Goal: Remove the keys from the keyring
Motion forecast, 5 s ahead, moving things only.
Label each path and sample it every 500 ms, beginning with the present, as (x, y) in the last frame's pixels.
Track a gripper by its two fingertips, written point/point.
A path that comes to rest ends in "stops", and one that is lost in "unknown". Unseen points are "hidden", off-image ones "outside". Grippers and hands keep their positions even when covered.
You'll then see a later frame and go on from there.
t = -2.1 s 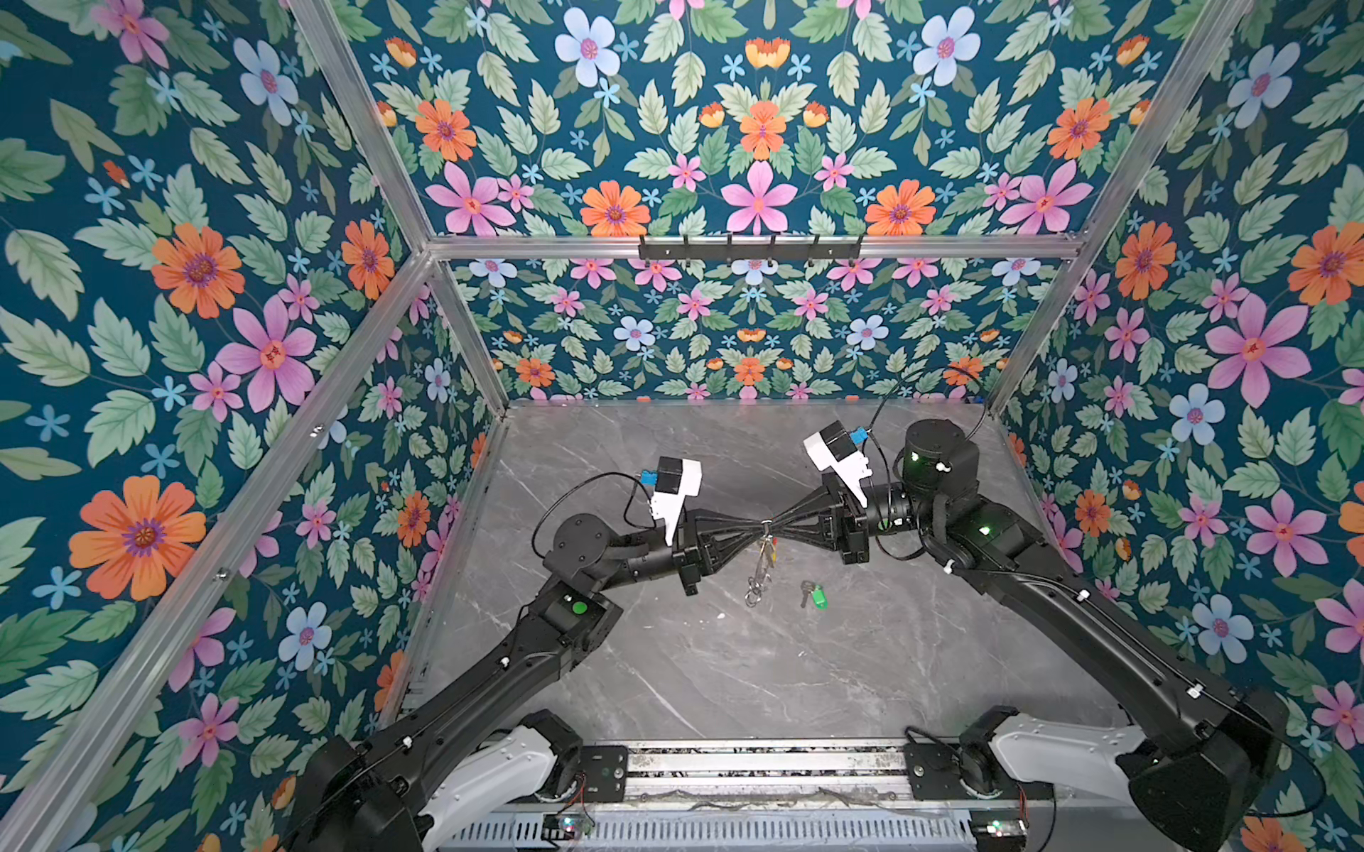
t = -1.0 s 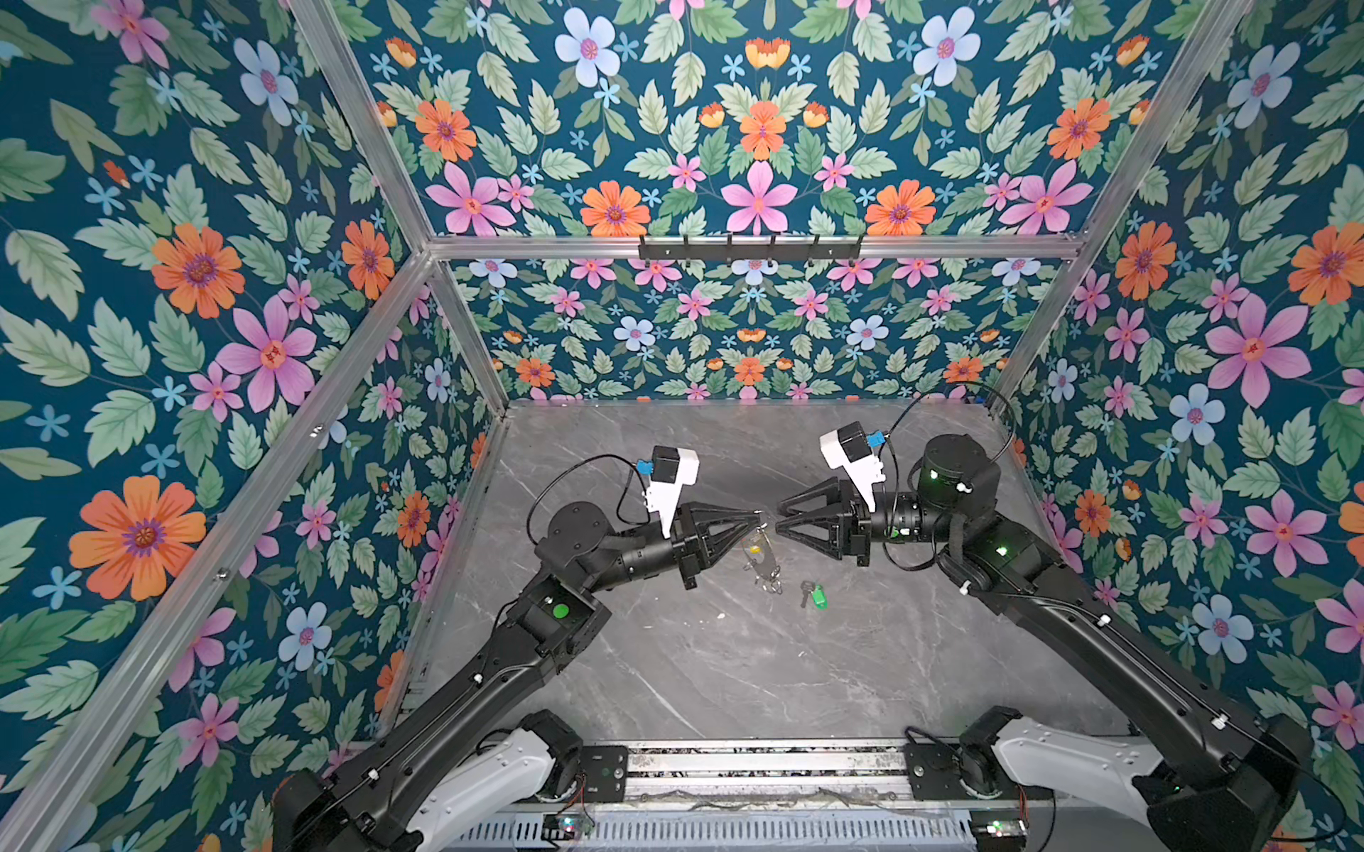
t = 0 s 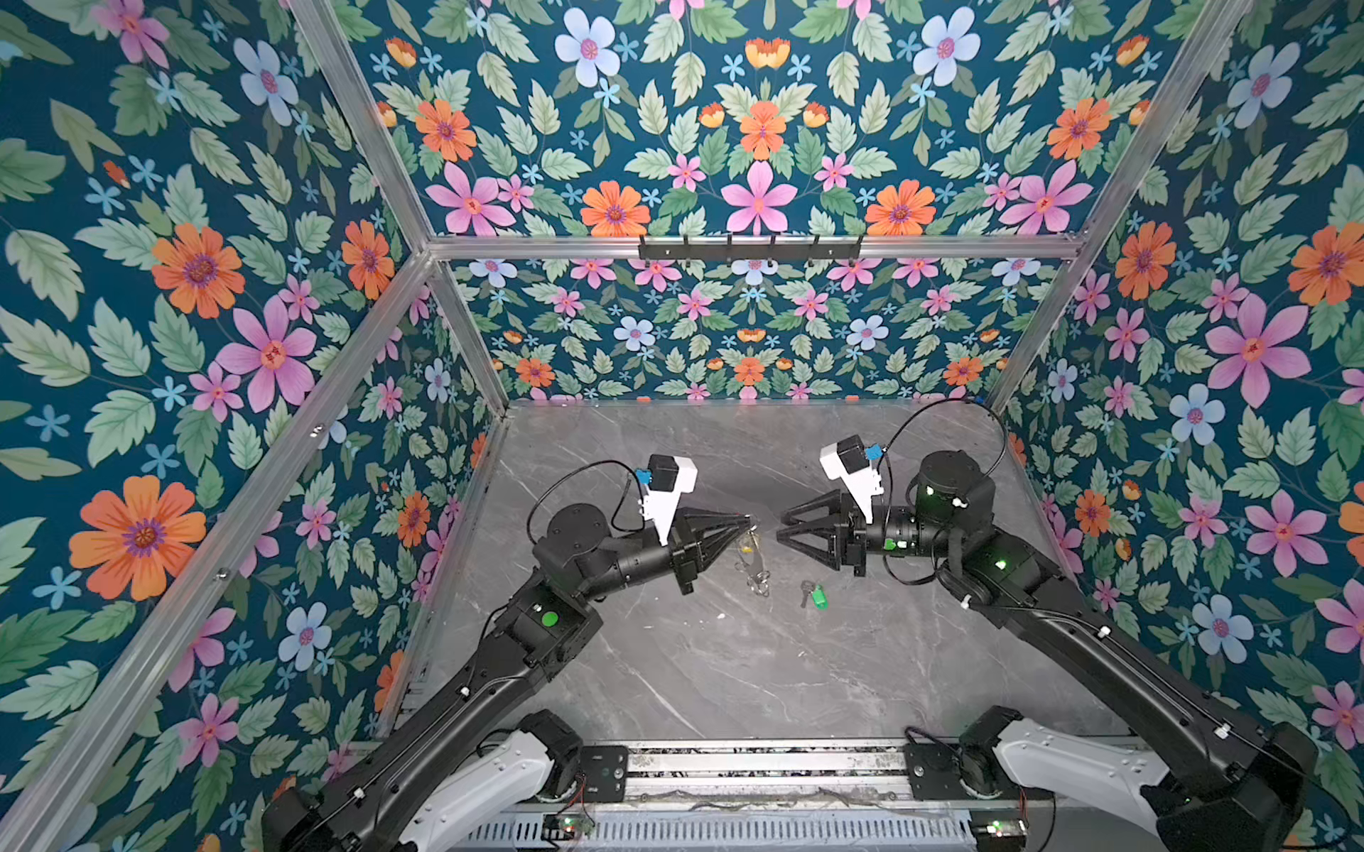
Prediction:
large metal keyring: (752, 560) (750, 574) (751, 579) (755, 578) (758, 580) (766, 586) (766, 587) (758, 594) (746, 593) (764, 587) (765, 587)
yellow-capped key: (748, 550) (751, 557) (753, 561) (756, 565) (766, 566) (773, 566) (769, 565) (764, 568) (750, 578) stops
robot's left gripper: (750, 522)/(750, 522) (754, 535)/(754, 535) (758, 538)/(758, 538) (758, 537)/(758, 537) (758, 544)/(758, 544) (761, 559)/(761, 559) (762, 562)/(762, 562) (760, 560)/(760, 560) (753, 548)/(753, 548) stops
robot's right gripper: (778, 534)/(781, 518) (766, 560)/(772, 540) (755, 563)/(758, 546) (757, 558)/(757, 557) (769, 561)/(769, 560) (776, 555)/(776, 554) (771, 553)/(771, 552) (768, 562)/(768, 561) (754, 575)/(754, 573) (761, 575)/(761, 559) (776, 538)/(774, 516)

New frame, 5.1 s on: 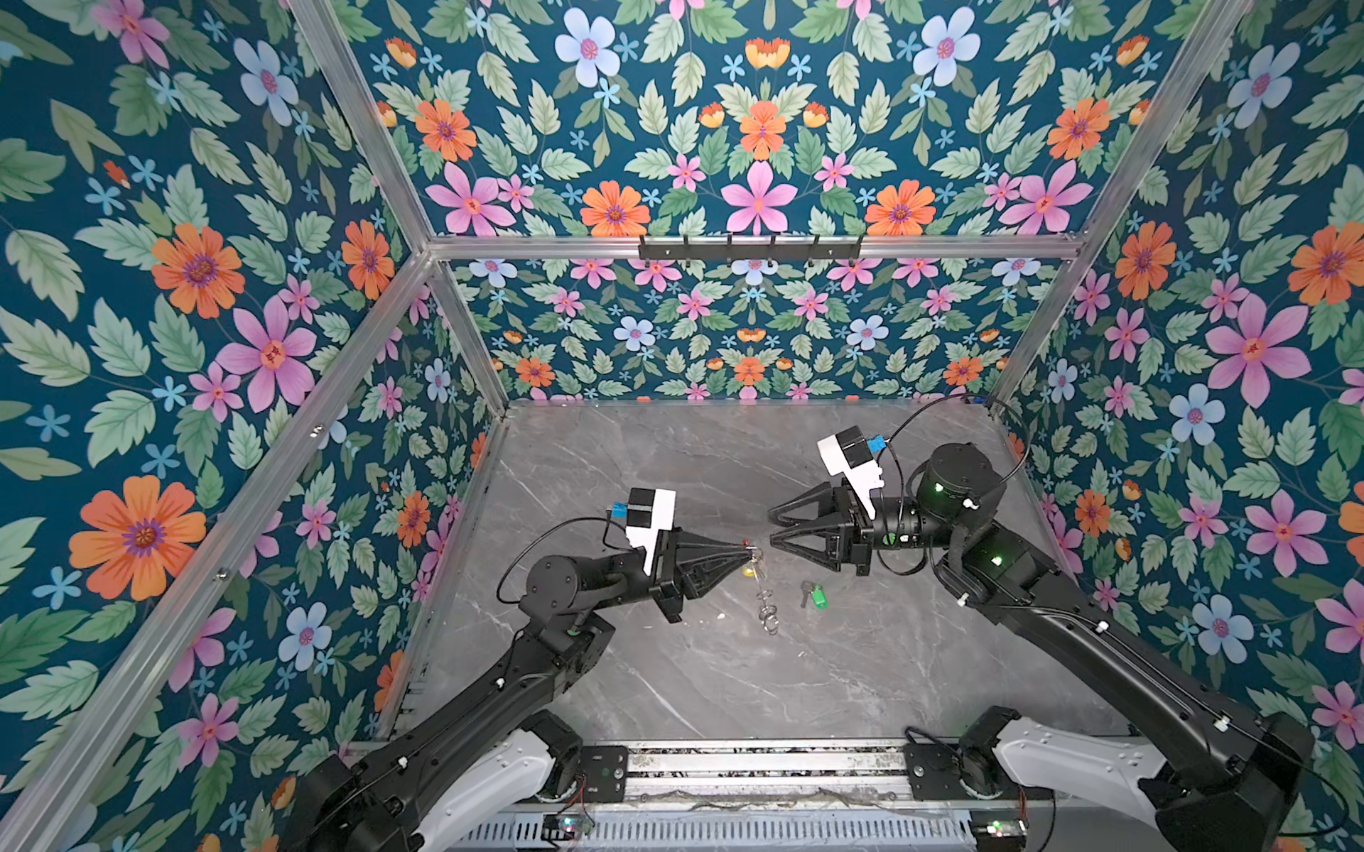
robot's right gripper: (771, 537)/(769, 517) (755, 546)/(753, 538) (756, 538)/(756, 538) (773, 545)/(773, 544) (772, 544)/(772, 543) (766, 542)/(766, 541) (778, 551)/(784, 532) (768, 572)/(772, 545) (762, 561)/(762, 559) (748, 563)/(748, 562) (752, 574)/(753, 556)

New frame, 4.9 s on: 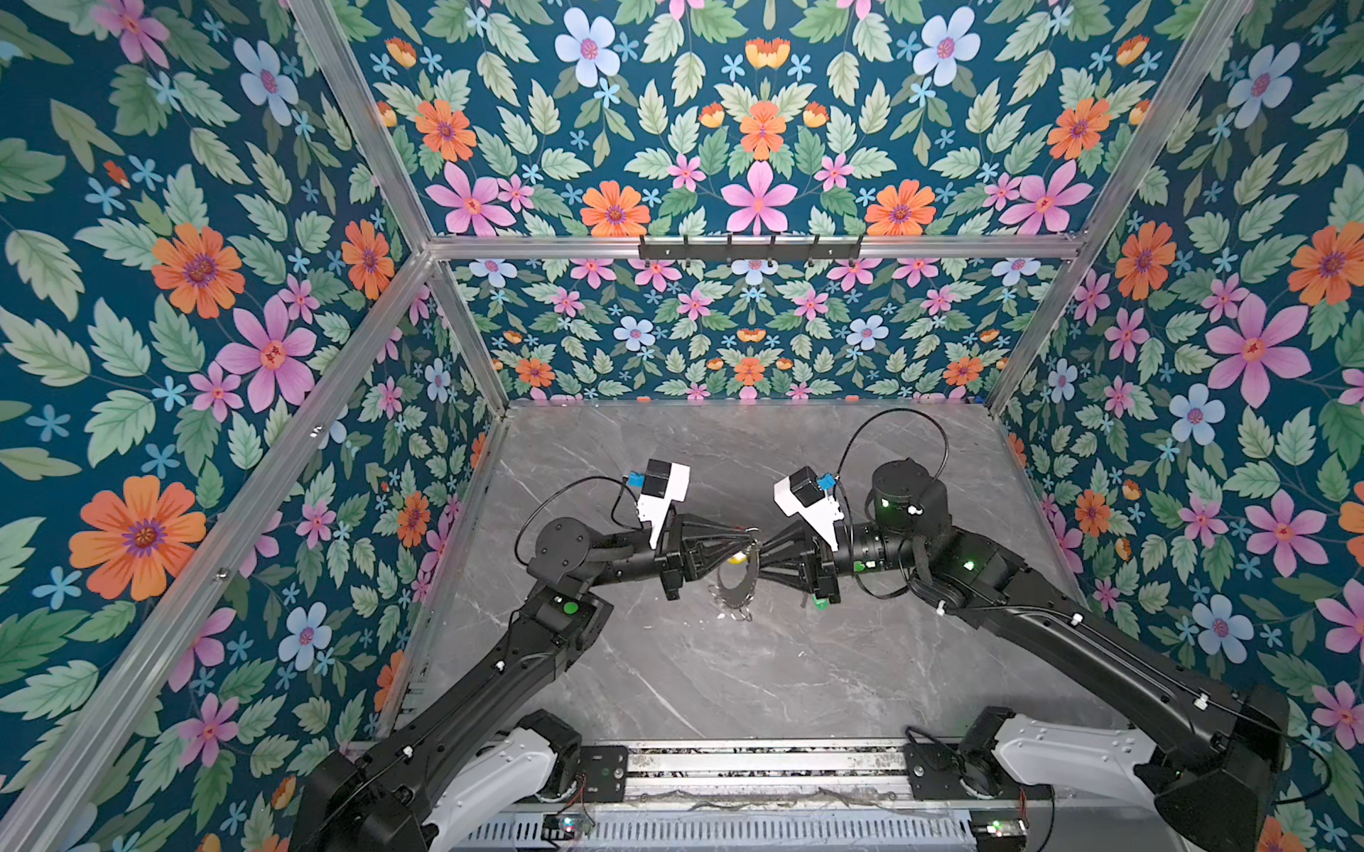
large metal keyring: (737, 581) (740, 567) (748, 564) (759, 571) (749, 569) (759, 576) (770, 586) (765, 590) (757, 593) stops
yellow-capped key: (740, 560) (746, 550) (746, 550) (752, 550) (757, 549) (766, 556) (768, 564) (768, 569) (766, 572) (762, 570) (756, 565)
red-capped key: hidden (737, 520) (744, 518) (748, 530) (752, 528) (766, 544) (768, 554) hidden hidden hidden hidden
robot's right gripper: (748, 569)/(748, 559) (792, 540)/(797, 518) (767, 525)/(765, 506) (753, 531)/(752, 523) (758, 524)/(758, 524) (775, 544)/(775, 544) (774, 549)/(774, 549) (780, 557)/(784, 538) (776, 568)/(780, 540) (763, 582)/(765, 550) (762, 569)/(763, 555)

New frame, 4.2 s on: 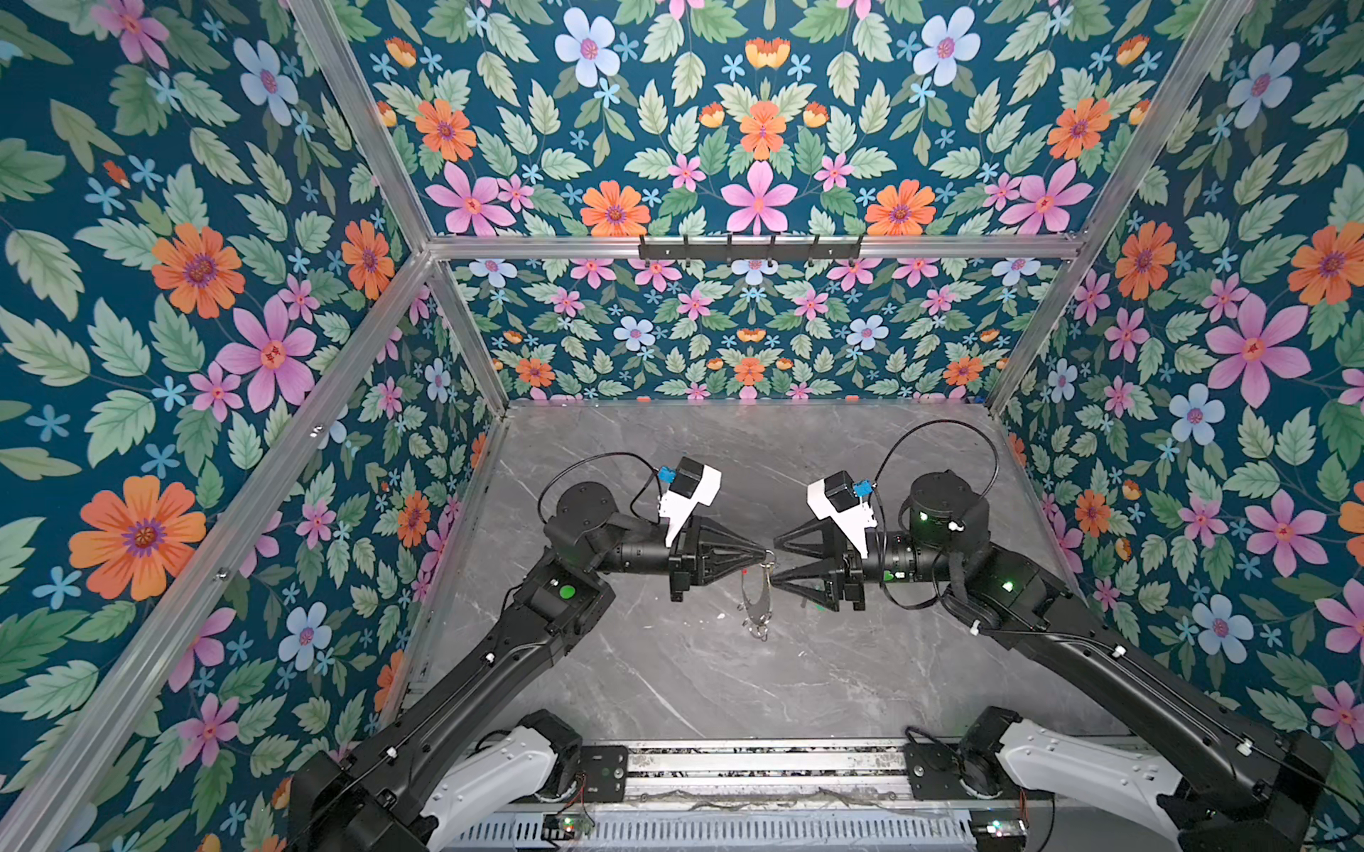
yellow-capped key: (765, 573) (759, 568) (754, 563) (748, 558) (737, 561) (749, 561) (759, 560) (761, 560) (774, 562) (780, 572) (777, 575)
red-capped key: hidden hidden hidden hidden hidden hidden (742, 567) (752, 569) (769, 550) (775, 567) (772, 565)
robot's right gripper: (772, 578)/(775, 545) (760, 577)/(763, 551) (763, 563)/(763, 560) (752, 563)/(752, 562) (738, 568)/(738, 567) (782, 566)/(784, 539) (761, 545)/(761, 531) (761, 542)/(760, 541) (779, 542)/(780, 541) (776, 557)/(777, 555) (774, 555)/(775, 553)

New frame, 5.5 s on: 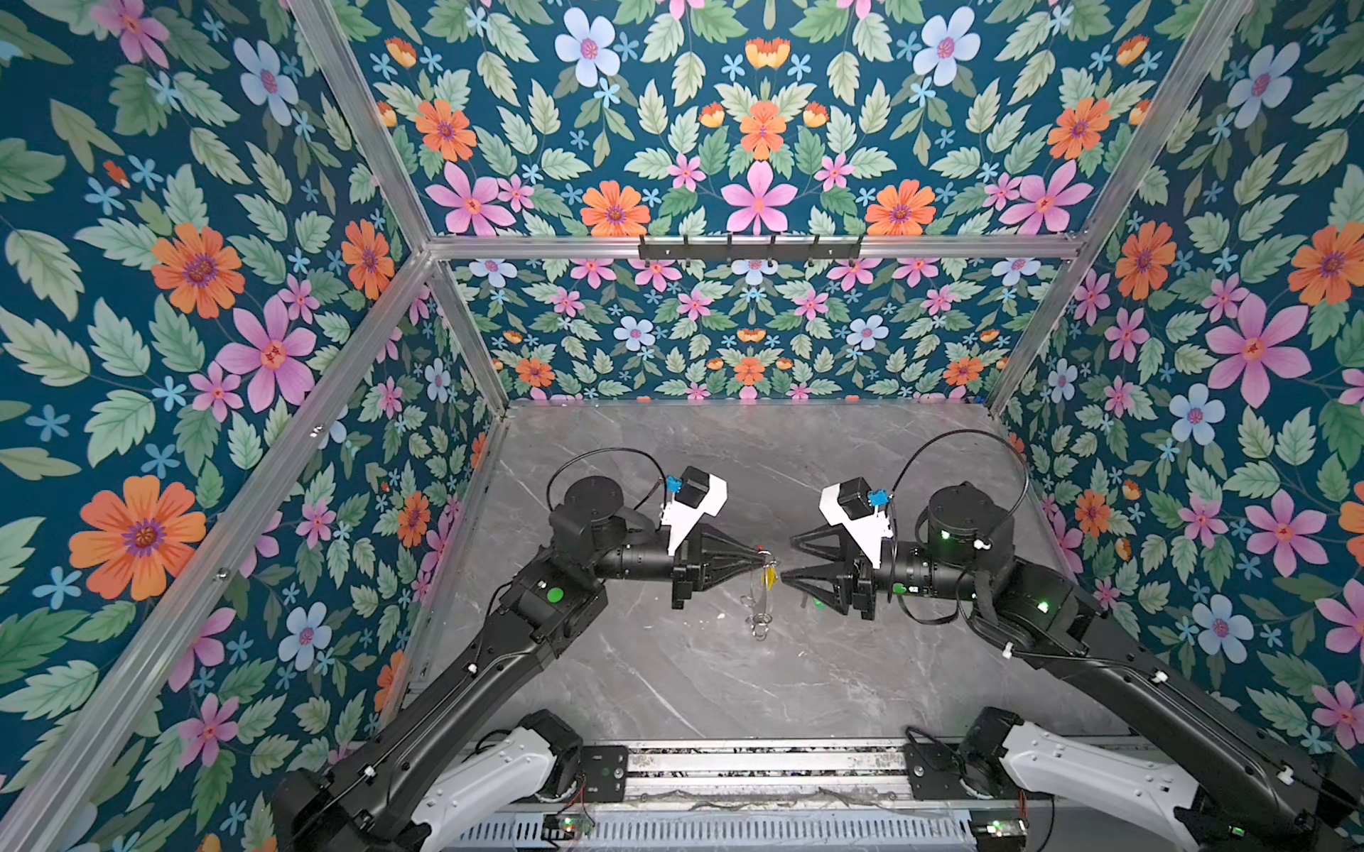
large metal keyring: (761, 596) (761, 577) (756, 571) (754, 575) (746, 567) (738, 561) (741, 576) (748, 578) (759, 581) stops
yellow-capped key: (769, 575) (767, 554) (764, 554) (759, 556) (748, 558) (745, 555) (753, 551) (758, 557) (764, 561) (770, 565) (770, 573)
red-capped key: (763, 554) (763, 530) (757, 529) (759, 532) hidden (748, 523) (754, 533) (759, 542) (760, 547) stops
robot's left gripper: (764, 561)/(764, 561) (761, 545)/(761, 545) (760, 546)/(760, 546) (759, 543)/(759, 543) (755, 533)/(755, 533) (754, 532)/(754, 532) (755, 538)/(755, 538) (754, 539)/(754, 539) (755, 537)/(755, 537) (754, 527)/(757, 540) (761, 551)/(762, 556)
robot's right gripper: (782, 575)/(790, 545) (761, 568)/(766, 540) (764, 561)/(770, 540) (764, 555)/(765, 547) (754, 557)/(754, 556) (753, 565)/(755, 557) (775, 546)/(778, 522) (763, 544)/(763, 531) (760, 538)/(760, 537) (771, 547)/(771, 547) (771, 558)/(771, 557)

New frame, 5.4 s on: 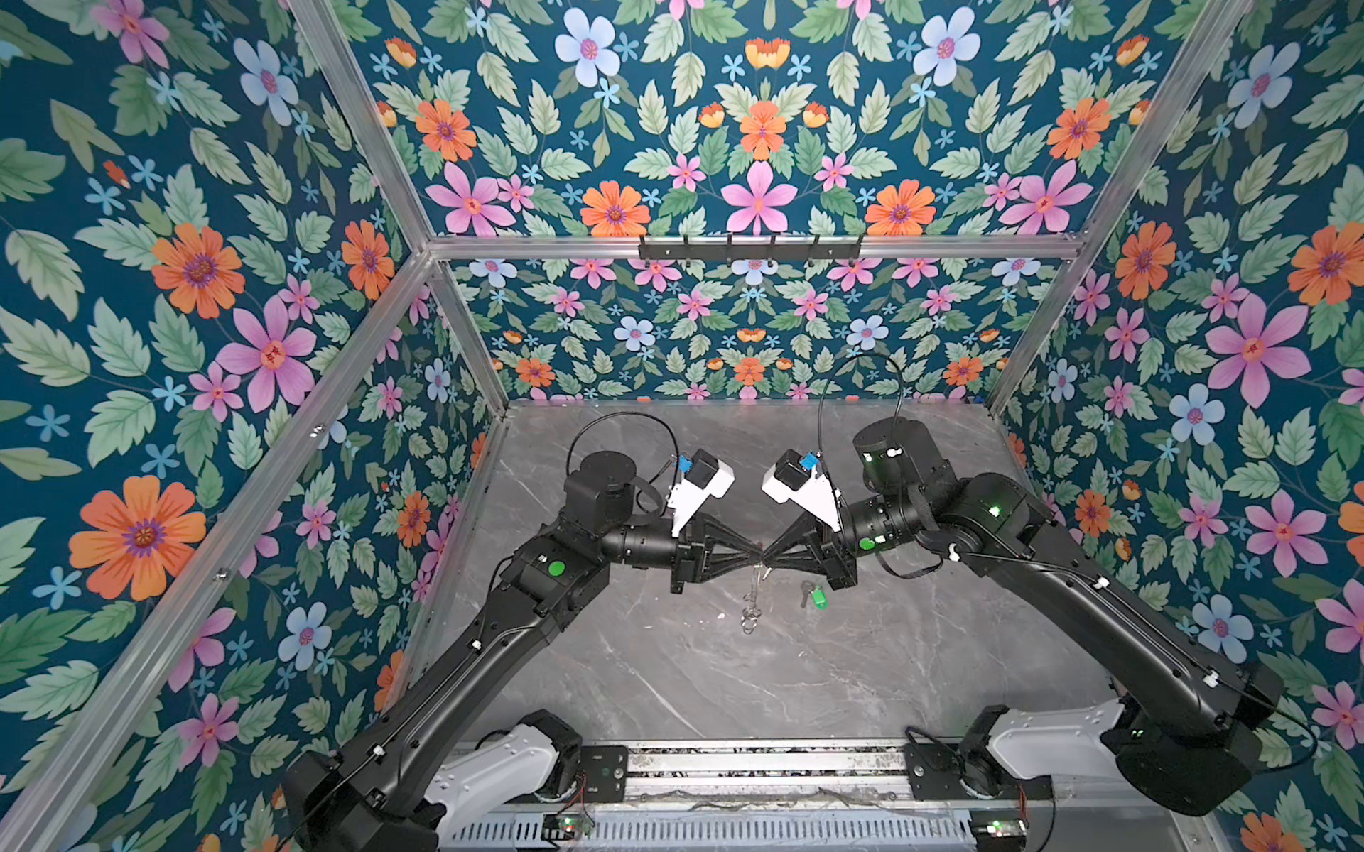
large metal keyring: (754, 592) (750, 594) (754, 564) (747, 546) (741, 560) (733, 560) (734, 559) (734, 556) (727, 558) (703, 567) (723, 562)
yellow-capped key: (765, 573) (761, 575) (755, 547) (751, 537) (745, 541) (744, 533) (743, 530) (738, 535) (725, 538) (712, 543) (718, 547)
red-capped key: (763, 567) (750, 567) hidden (740, 494) hidden hidden hidden (742, 515) hidden hidden hidden
robot's left gripper: (763, 556)/(763, 558) (757, 554)/(757, 554) (749, 530)/(749, 530) (746, 524)/(746, 524) (745, 526)/(745, 526) (740, 515)/(740, 515) (738, 512)/(738, 512) (738, 512)/(738, 512) (731, 511)/(731, 511) stops
robot's right gripper: (765, 559)/(765, 558) (766, 570)/(772, 545) (755, 557)/(762, 531) (750, 545)/(754, 531) (759, 555)/(766, 530) (756, 543)/(764, 519) (745, 538)/(754, 515) (744, 525)/(746, 520) (734, 537)/(734, 536) (724, 545)/(724, 544) (728, 549)/(729, 548)

